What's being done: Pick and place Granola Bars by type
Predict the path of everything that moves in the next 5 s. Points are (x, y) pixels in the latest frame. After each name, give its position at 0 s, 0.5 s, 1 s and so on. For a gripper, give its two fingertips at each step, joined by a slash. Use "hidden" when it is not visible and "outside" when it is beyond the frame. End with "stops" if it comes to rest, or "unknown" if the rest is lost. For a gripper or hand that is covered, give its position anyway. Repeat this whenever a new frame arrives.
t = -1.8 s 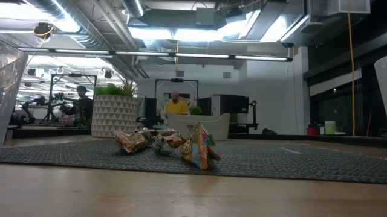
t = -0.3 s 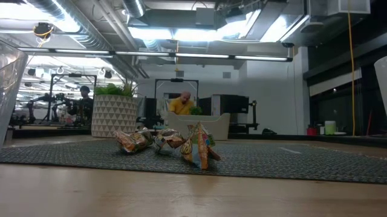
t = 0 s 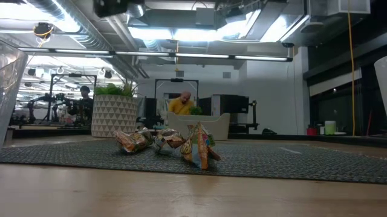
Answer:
crumpled orange granola bar: (134, 140) (134, 140) (134, 140) (134, 140) (131, 142) (131, 141) (128, 142) (125, 142) stops
robot's left gripper: (144, 6)/outside (154, 66)/(161, 59) (136, 116)/(146, 114) (140, 128)/(153, 125) (138, 146)/(151, 147) (137, 147)/(151, 148) (137, 147)/(151, 148) (124, 139)/(136, 136) (109, 76)/(118, 56) outside outside
robot's right gripper: outside outside (240, 1)/(239, 3) (240, 1)/(239, 3) (241, 2)/(240, 3) (241, 2)/(240, 4) (241, 2)/(240, 4) (241, 2)/(240, 4) (241, 0)/(240, 2) outside/(240, 1) (238, 7)/(236, 8)

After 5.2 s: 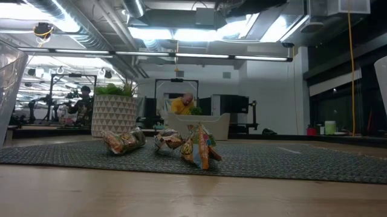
blue and red granola bar: hidden hidden hidden hidden hidden (118, 9) (161, 37) (179, 54) (191, 76) (192, 101) (193, 108)
robot's left gripper: outside outside outside outside outside (126, 16)/(126, 16) (155, 46)/(155, 46) (178, 52)/(178, 52) (191, 75)/(191, 75) (189, 103)/(189, 103) (189, 99)/(191, 100)
robot's right gripper: (235, 13)/(234, 14) (232, 14)/(230, 15) (232, 14)/(230, 15) (232, 14)/(230, 15) (232, 15)/(231, 16) (231, 18)/(230, 19) (228, 26)/(228, 27) stops

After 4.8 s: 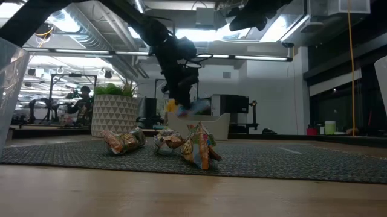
crumpled orange granola bar: (123, 141) (123, 141) (123, 141) (123, 141) (123, 141) (123, 141) (122, 141) (120, 141) (127, 100) (133, 59) hidden
silver and orange granola bar: (169, 141) (169, 141) (169, 141) (169, 141) (169, 141) (169, 141) (169, 141) (169, 141) (173, 142) (177, 142) (178, 142)
orange and blue granola bar: (200, 148) (200, 148) (200, 148) (200, 148) (200, 148) (200, 148) (200, 148) (200, 148) (208, 149) (217, 149) (218, 149)
robot's left gripper: (188, 105)/(189, 105) (193, 79)/(197, 78) (188, 43)/(192, 37) (166, 47)/(172, 43) (139, 81)/(150, 79) (130, 109)/(148, 107) (128, 135)/(147, 134) (127, 146)/(146, 147) (141, 139)/(142, 139) (151, 80)/(151, 80) outside
robot's right gripper: (229, 28)/(229, 30) (229, 29)/(229, 31) (230, 30)/(230, 31) (230, 26)/(229, 28) (231, 23)/(230, 24) (232, 23)/(230, 24) (231, 23)/(230, 24) (232, 23)/(230, 24) (239, 27)/(238, 29) (284, 21)/(282, 23) (311, 23)/(308, 26)

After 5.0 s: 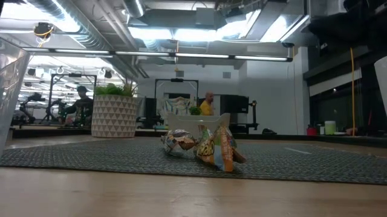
robot's left gripper: outside outside outside outside outside outside outside (171, 33)/(182, 30) (184, 83)/(196, 85) (175, 107)/(197, 115) (158, 130)/(184, 143)
robot's right gripper: (311, 24)/(308, 27) (310, 33)/(307, 36) (310, 51)/(308, 53) stops

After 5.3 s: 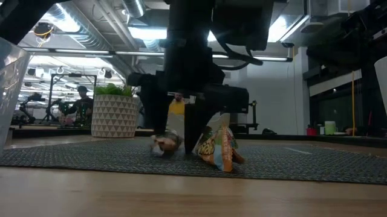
silver and orange granola bar: (166, 143) (163, 143) (174, 86) (191, 6) hidden hidden hidden hidden hidden hidden hidden
orange and blue granola bar: (219, 149) (207, 149) stops
robot's left gripper: (163, 140)/(188, 151) (174, 147)/(179, 149) (186, 95)/(188, 95) (202, 14)/(203, 13) outside outside outside outside outside outside outside

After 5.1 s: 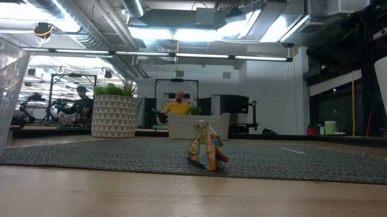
orange and blue granola bar: (207, 149) (207, 149) (207, 149) (207, 149) (207, 149) (207, 149) (207, 149) (207, 149) (204, 148) (196, 147) (189, 146)
robot's left gripper: outside outside outside outside outside outside (198, 43)/(213, 33) (202, 94)/(229, 80) (200, 135)/(230, 127) (188, 140)/(216, 138) (190, 122)/(217, 118)

